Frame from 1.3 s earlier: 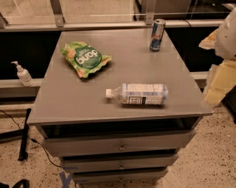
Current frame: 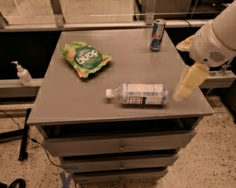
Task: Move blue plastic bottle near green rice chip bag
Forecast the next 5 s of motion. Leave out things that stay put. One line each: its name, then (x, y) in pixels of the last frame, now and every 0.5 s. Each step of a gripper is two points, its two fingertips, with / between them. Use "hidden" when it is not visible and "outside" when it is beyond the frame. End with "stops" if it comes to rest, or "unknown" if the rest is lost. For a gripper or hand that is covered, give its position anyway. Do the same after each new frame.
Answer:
clear plastic bottle with blue label: (138, 94) (138, 94) (138, 94) (136, 95) (134, 95) (140, 81) (145, 63) (148, 51) (141, 42) (129, 34) (117, 27)
robot gripper with yellow fingers: (177, 99)/(177, 47) (168, 105)/(167, 57) (159, 112)/(157, 66) (155, 111)/(155, 77) (151, 109)/(152, 88) (156, 94)/(157, 74) (159, 75)/(160, 56) (162, 64)/(163, 45) (154, 55)/(156, 37) (141, 47)/(144, 31) (127, 39)/(132, 24)

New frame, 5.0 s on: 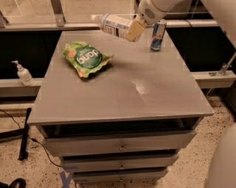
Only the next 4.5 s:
clear plastic bottle with blue label: (117, 27) (106, 31) (101, 39) (104, 46) (106, 49) (107, 49) (110, 50) (114, 50) stops
robot gripper with yellow fingers: (127, 39)/(132, 24) (115, 43)/(119, 29) (108, 50)/(112, 37) (111, 57)/(116, 43) (113, 59)/(118, 46) (114, 59)/(118, 46) (115, 61)/(121, 44) (116, 64)/(127, 41) (123, 68)/(137, 41) (133, 71)/(149, 44)

